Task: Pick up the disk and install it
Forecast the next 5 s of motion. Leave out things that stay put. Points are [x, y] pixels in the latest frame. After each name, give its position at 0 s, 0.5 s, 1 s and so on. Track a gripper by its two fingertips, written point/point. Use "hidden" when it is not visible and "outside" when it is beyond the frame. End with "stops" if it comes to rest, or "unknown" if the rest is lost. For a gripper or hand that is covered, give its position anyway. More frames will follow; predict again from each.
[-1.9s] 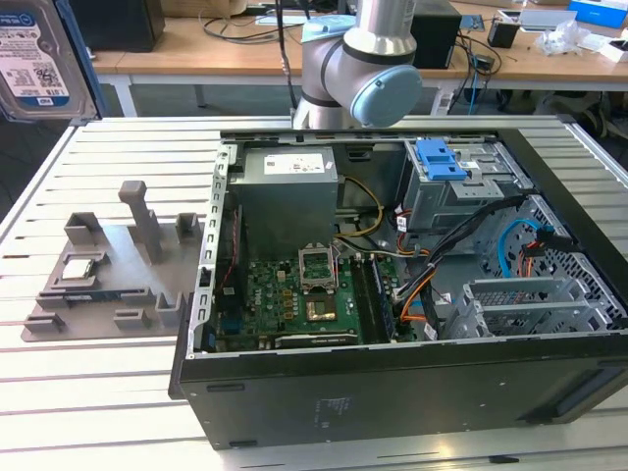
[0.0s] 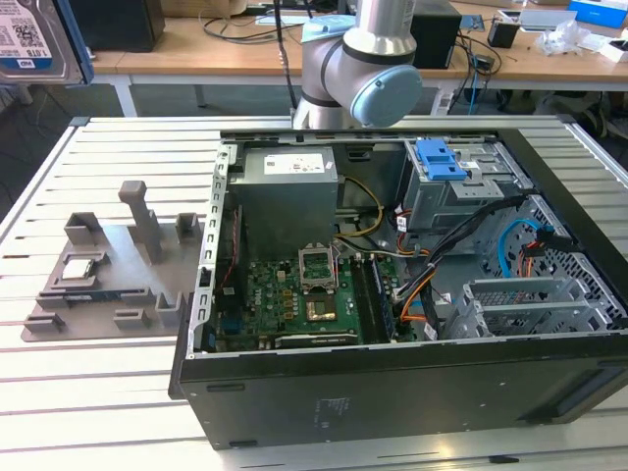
hard disk in blue caddy: [22, 18] [21, 16] [29, 16] [38, 16] [46, 16] [53, 16] [61, 16] [69, 16] [77, 16] [88, 16] [100, 16]

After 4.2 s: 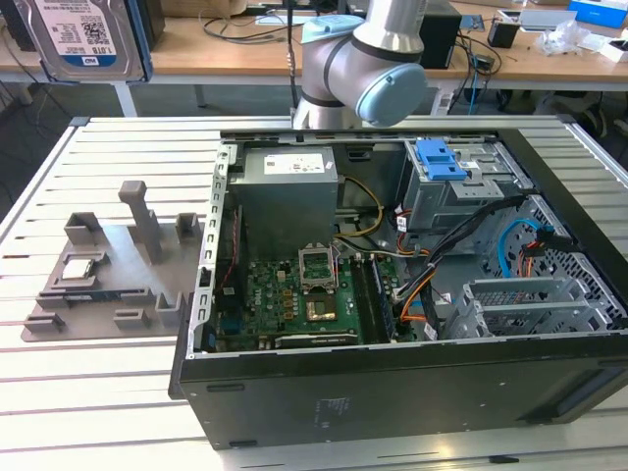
hard disk in blue caddy: [80, 16] [93, 16] [104, 16] [114, 16] [124, 16] [132, 16] [139, 16] [148, 16] [162, 16] [172, 16] [183, 16]

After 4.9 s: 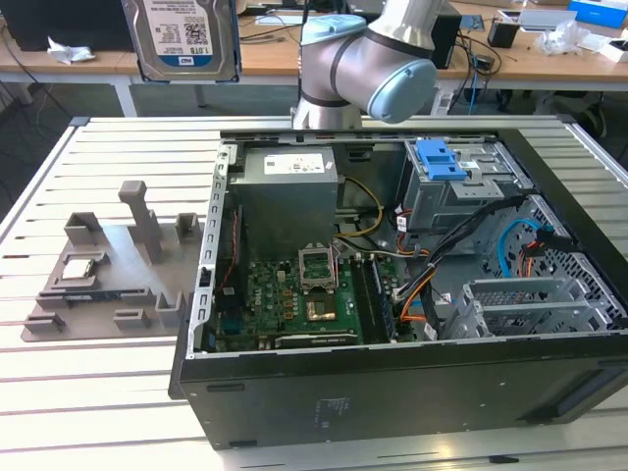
hard disk in blue caddy: [180, 16] [199, 16] [217, 16] [234, 16] [247, 16] [259, 16] [268, 16] [276, 17] stops

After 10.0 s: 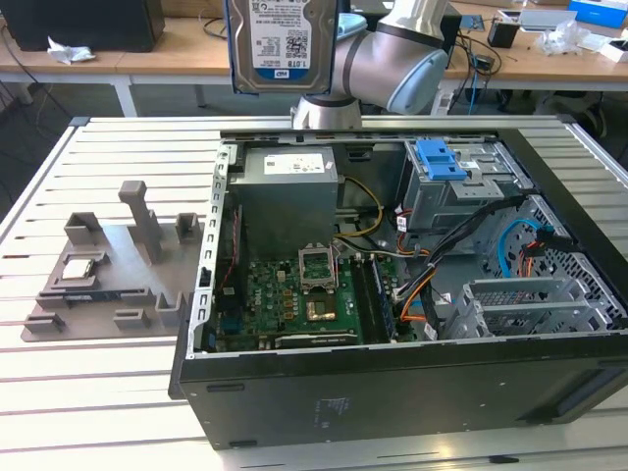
hard disk in blue caddy: [281, 27] [281, 27] [281, 28] [281, 29] [281, 31] [281, 32] [281, 33] [281, 34] [281, 36] stops

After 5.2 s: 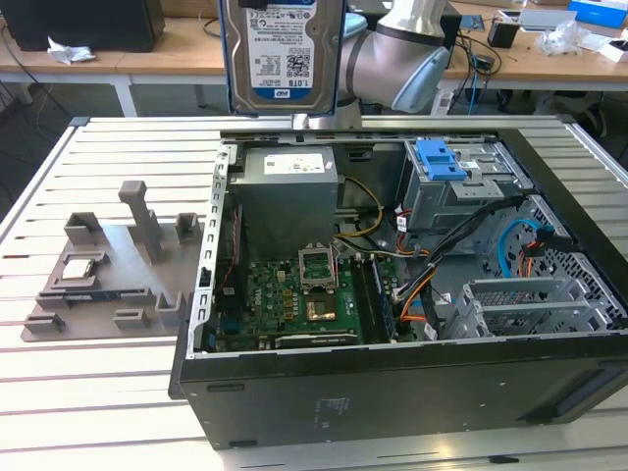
hard disk in blue caddy: [282, 42] [282, 44] [282, 47] [282, 49] [282, 52] [282, 54] [282, 56] [282, 58] [282, 60] stops
black robot gripper: [253, 8]/[256, 0] [252, 11]/[255, 0] [252, 14]/[255, 2] [251, 17]/[254, 4] [251, 19]/[254, 6] [251, 21]/[254, 8] [250, 24]/[253, 10] [250, 26]/[253, 12] [250, 28]/[253, 15] stops

